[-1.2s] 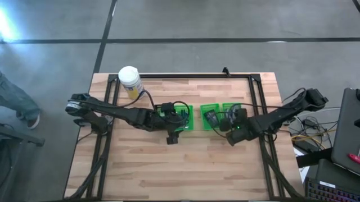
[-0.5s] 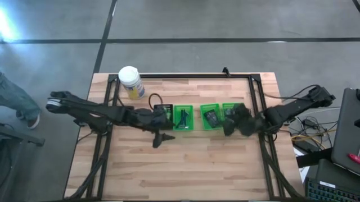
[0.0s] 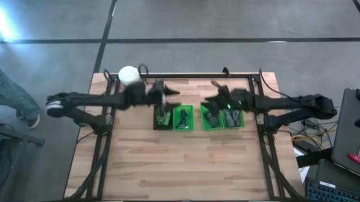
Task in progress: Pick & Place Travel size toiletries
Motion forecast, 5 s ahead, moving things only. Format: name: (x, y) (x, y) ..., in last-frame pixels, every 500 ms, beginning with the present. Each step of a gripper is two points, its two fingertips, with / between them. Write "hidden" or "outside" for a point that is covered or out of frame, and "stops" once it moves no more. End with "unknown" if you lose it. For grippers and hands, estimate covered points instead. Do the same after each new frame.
robot's left gripper: (181, 96)/(182, 107) (150, 49)/(155, 57) (112, 28)/(123, 31) (113, 37)/(121, 36) (122, 55)/(127, 58) (111, 66)/(119, 75) (113, 75)/(122, 81) (100, 73)/(111, 74) stops
robot's right gripper: (201, 105)/(205, 101) (213, 66)/(219, 63) (225, 49)/(231, 47) (226, 50)/(231, 48) (227, 48)/(230, 48) (227, 49)/(229, 49) (227, 49)/(229, 49) (227, 49)/(229, 49) (226, 49)/(230, 49) (224, 52)/(230, 49) (275, 56)/(284, 53)

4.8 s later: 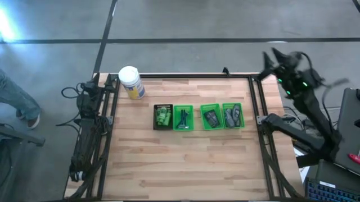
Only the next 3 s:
robot's right gripper: (256, 52)/(263, 48) (284, 63)/(294, 62) (266, 72)/(272, 71) (262, 74)/(266, 74) stops

